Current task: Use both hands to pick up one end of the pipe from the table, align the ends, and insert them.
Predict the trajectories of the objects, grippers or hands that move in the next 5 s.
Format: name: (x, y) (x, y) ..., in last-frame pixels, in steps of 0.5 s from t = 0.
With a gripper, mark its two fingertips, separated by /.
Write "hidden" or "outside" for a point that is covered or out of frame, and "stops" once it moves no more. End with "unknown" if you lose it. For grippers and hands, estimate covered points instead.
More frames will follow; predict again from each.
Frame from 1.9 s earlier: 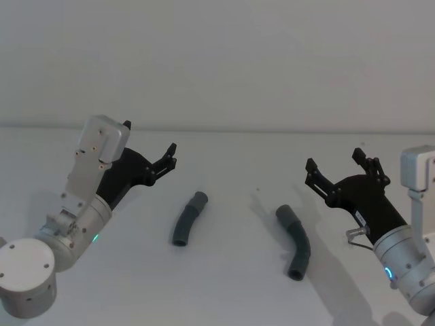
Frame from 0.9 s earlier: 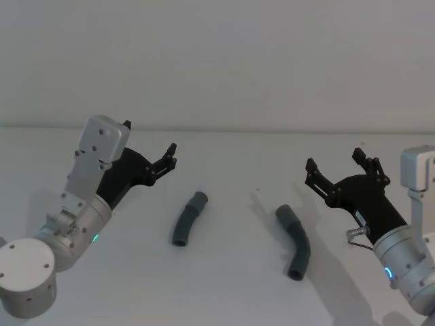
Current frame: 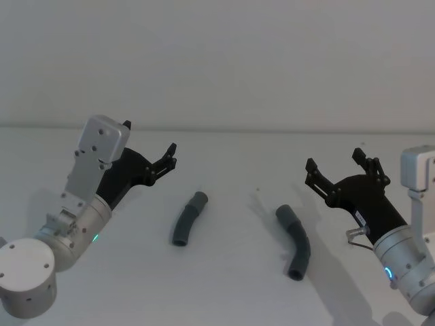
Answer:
left gripper: (128, 122)/(174, 145) (128, 122)/(174, 145) (136, 134)/(180, 157) (147, 150)/(189, 174) (161, 169)/(199, 194) (169, 180)/(206, 204) (175, 190)/(212, 213) (178, 194)/(215, 216) (181, 198)/(218, 219) (187, 203)/(213, 218) (193, 207)/(207, 217)

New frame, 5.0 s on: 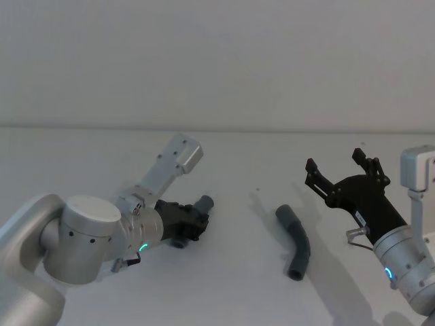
gray corrugated pipe with socket: (297, 241) (297, 241) (297, 241) (297, 241) (297, 241) (297, 241) (297, 241) (300, 240) (302, 240) (303, 240) (304, 235)
right gripper: (311, 160)/(358, 150) (309, 173)/(355, 161) (295, 198)/(341, 185) (282, 223)/(327, 209) (280, 229)/(324, 217) (280, 231)/(325, 221) (282, 233)/(324, 224) (287, 233)/(318, 226) (293, 232)/(312, 227) (295, 232)/(310, 228) (296, 227)/(311, 223)

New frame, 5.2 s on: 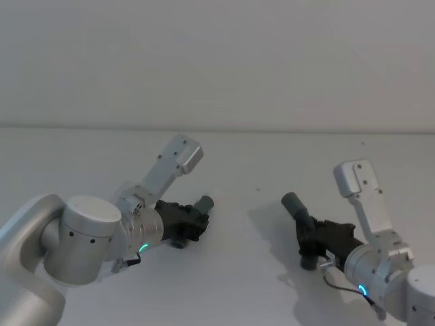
gray pipe with white connector: (192, 219) (192, 219) (193, 211) (195, 198) (202, 194) (211, 195) (213, 202) (217, 210) (220, 219) stops
gray corrugated pipe with socket: (305, 230) (318, 198) (328, 186) (332, 198) (330, 210) (326, 221) (323, 229) (322, 232) (320, 233) (318, 234) (316, 235)
left gripper: (193, 207)/(207, 217) (193, 207)/(207, 217) (194, 198)/(209, 210) (196, 185)/(209, 199) (203, 182)/(214, 198) (212, 184)/(221, 204) (213, 192)/(220, 213) (217, 198)/(222, 220) (222, 208)/(224, 230) stops
right gripper: (298, 222)/(313, 217) (308, 191)/(323, 185) (317, 182)/(332, 173) (321, 197)/(334, 184) (320, 211)/(330, 195) (315, 224)/(324, 206) (313, 234)/(319, 216) (311, 236)/(317, 219) (310, 237)/(315, 220) (308, 238)/(313, 221) (307, 239)/(311, 222)

